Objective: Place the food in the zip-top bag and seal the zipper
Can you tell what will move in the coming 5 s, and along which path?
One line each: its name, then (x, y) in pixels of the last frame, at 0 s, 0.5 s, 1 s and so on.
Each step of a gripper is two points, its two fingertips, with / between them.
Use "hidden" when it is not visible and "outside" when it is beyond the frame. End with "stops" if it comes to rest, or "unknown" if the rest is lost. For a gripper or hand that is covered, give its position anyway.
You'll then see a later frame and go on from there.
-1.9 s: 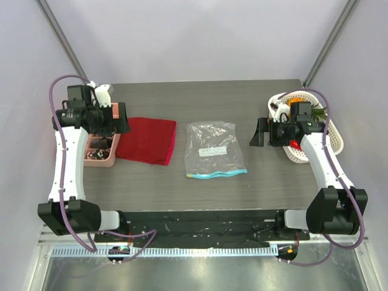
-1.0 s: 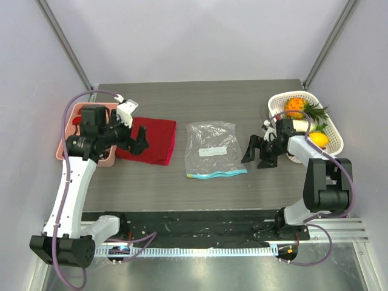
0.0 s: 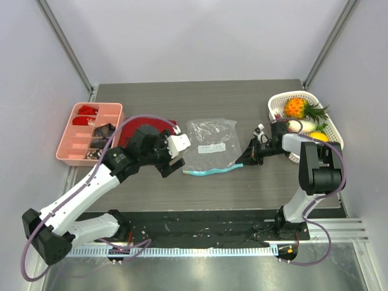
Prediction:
clear zip-top bag with blue zipper: (212, 147) (211, 145) (211, 145) (212, 146) (215, 141) (212, 143) (210, 128) (208, 136) (204, 145) (204, 150) (200, 150)
robot's left gripper: (170, 148)/(179, 167) (198, 162)/(201, 180) (206, 166)/(209, 177) (208, 162)/(210, 168) (225, 147)/(225, 147) (213, 142)/(213, 142) (215, 123)/(215, 123) (218, 129)/(218, 129) (209, 132)/(209, 132) (192, 140)/(192, 140) (200, 138)/(200, 138)
robot's right gripper: (236, 163)/(236, 163) (234, 160)/(234, 160) (234, 160)/(234, 160) (234, 160)/(234, 160) (234, 130)/(242, 138) (246, 123)/(259, 128) (241, 129)/(252, 135) (225, 132)/(234, 136) (233, 133)/(233, 133) (232, 139)/(237, 136) (261, 110)/(277, 107)

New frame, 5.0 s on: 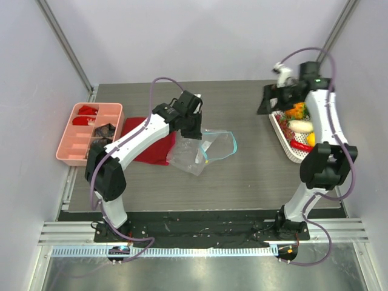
clear zip-top bag with blue zipper: (200, 150) (200, 149) (200, 149) (200, 150) (200, 150) (200, 150) (200, 145) (200, 144) (200, 143) (200, 143) (202, 137)
toy pineapple: (303, 110) (303, 110) (303, 110) (301, 109) (302, 107) (303, 103) (303, 89) (254, 104) (232, 131) (227, 145) (222, 136)
robot's left gripper: (200, 137)/(200, 137) (204, 135)/(204, 135) (204, 135)/(204, 135) (205, 136)/(205, 136) (204, 136)/(204, 136) (204, 137)/(204, 137) (202, 134)/(202, 134) (204, 130)/(204, 130) (207, 130)/(207, 130) (214, 131)/(214, 131) (219, 131)/(219, 131)
robot's right gripper: (257, 113)/(272, 110) (311, 103)/(332, 106) (313, 110)/(332, 102) (307, 112)/(323, 101) (309, 120)/(322, 107) (321, 110)/(321, 110) (323, 100)/(323, 100) (273, 103)/(274, 102) (246, 144)/(246, 143) (248, 153)/(248, 153) (236, 146)/(236, 146)

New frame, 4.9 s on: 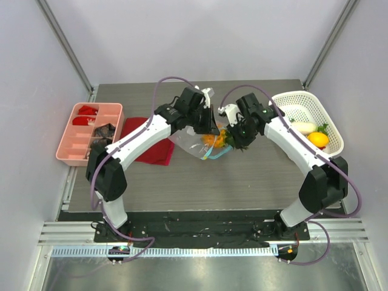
clear zip-top bag with blue zipper: (201, 139) (206, 127) (218, 104) (225, 94) (229, 93) (232, 133) (230, 150) (223, 146) (219, 148) (218, 140) (217, 137)
toy pineapple: (221, 139) (227, 128) (231, 105) (232, 95) (232, 94) (231, 136) (231, 155) (226, 152) (221, 151) (220, 146) (221, 143)
robot's left gripper: (219, 133)/(219, 133) (219, 129)/(219, 129) (224, 136)/(224, 136) (237, 129)/(237, 129) (240, 124)/(240, 124) (232, 119)/(232, 119) (230, 125)/(230, 125) (216, 127)/(216, 127) (208, 139)/(208, 139) (207, 137)/(208, 137) (196, 120)/(196, 120)
robot's right gripper: (238, 146)/(239, 146) (236, 144)/(237, 144) (232, 128)/(232, 128) (231, 119)/(231, 119) (228, 121)/(229, 121) (225, 121)/(240, 118) (244, 137)/(260, 132) (243, 138)/(256, 135) (232, 128)/(244, 129) (228, 128)/(231, 128) (232, 116)/(232, 116)

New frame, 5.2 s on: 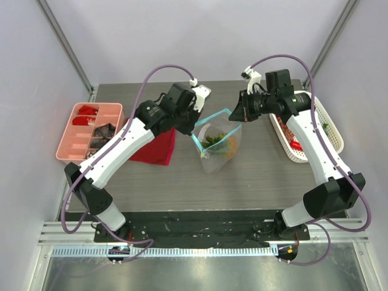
clear zip-top bag with blue zipper: (218, 139) (215, 148) (207, 150) (208, 147) (196, 136) (203, 139) (201, 139) stops
toy pineapple: (222, 145) (217, 154) (206, 156) (207, 153) (195, 141) (203, 146) (200, 145) stops
yellow lemon: hidden (318, 139) (318, 139) (318, 139) (317, 139) (315, 137) (312, 135) (309, 128) (275, 96) (211, 117) (198, 125)
robot's left gripper: (192, 127)/(192, 127) (195, 132)/(195, 132) (206, 129)/(206, 129) (203, 123)/(204, 123) (195, 115)/(195, 115) (197, 115)/(197, 115) (197, 115)/(197, 115) (195, 114)/(195, 114) (195, 113)/(195, 113) stops
robot's right gripper: (230, 119)/(230, 119) (229, 124)/(229, 124) (246, 108)/(261, 104) (294, 125)/(311, 123) (314, 138)/(331, 130) (312, 145)/(327, 133) (312, 144)/(320, 135) (309, 135)/(319, 126) (265, 99)/(275, 91) (202, 126)/(207, 116) (200, 127)/(212, 109)

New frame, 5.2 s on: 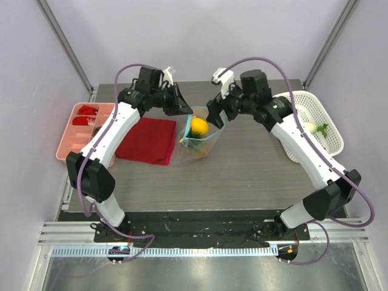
clear zip-top bag with blue zipper: (199, 136) (200, 136) (211, 128) (202, 146) (202, 137) (199, 142) (194, 144) stops
toy pineapple: (198, 144) (200, 143) (217, 133) (205, 156) (200, 149) (196, 155) (191, 157) stops
yellow lemon: (199, 126) (201, 125) (213, 117) (204, 137) (204, 129) (203, 135) (196, 138) stops
white radish with green leaves: (305, 128) (305, 128) (305, 128) (305, 128) (305, 128) (305, 128) (305, 128) (305, 128) (305, 128) (304, 127) (287, 108)
robot's left gripper: (192, 111)/(192, 111) (192, 112)/(192, 112) (191, 115)/(191, 115) (189, 130)/(189, 130) (185, 118)/(185, 118) (187, 122)/(187, 122) (189, 121)/(189, 121) stops
robot's right gripper: (208, 118)/(222, 103) (216, 118)/(221, 114) (209, 104)/(209, 104) (201, 131)/(201, 131) (216, 116)/(216, 116) (214, 121)/(215, 121) (243, 101)/(258, 95) (297, 125)/(312, 115) (303, 128)/(311, 114) (301, 132)/(305, 124) (308, 118)/(314, 108)

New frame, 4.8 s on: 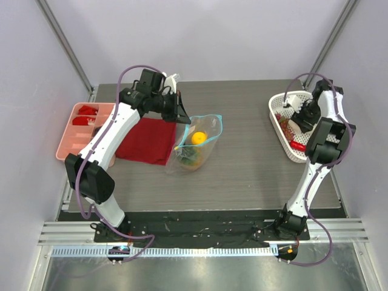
clear zip-top bag with blue zipper: (195, 143) (194, 144) (194, 144) (194, 145) (193, 145) (193, 145) (192, 148) (191, 150) (192, 147) stops
white radish with green leaves: (304, 126) (270, 90) (222, 100) (197, 125) (195, 139) stops
robot's right gripper: (304, 131)/(308, 122) (289, 93)/(296, 83) (207, 106)/(208, 92) (196, 135)/(196, 122) (201, 137)/(200, 115) (206, 121)/(207, 112) (188, 141)/(188, 137) (193, 148)/(194, 145) (215, 113)/(225, 97) (297, 130)/(312, 122) (305, 149)/(314, 138)

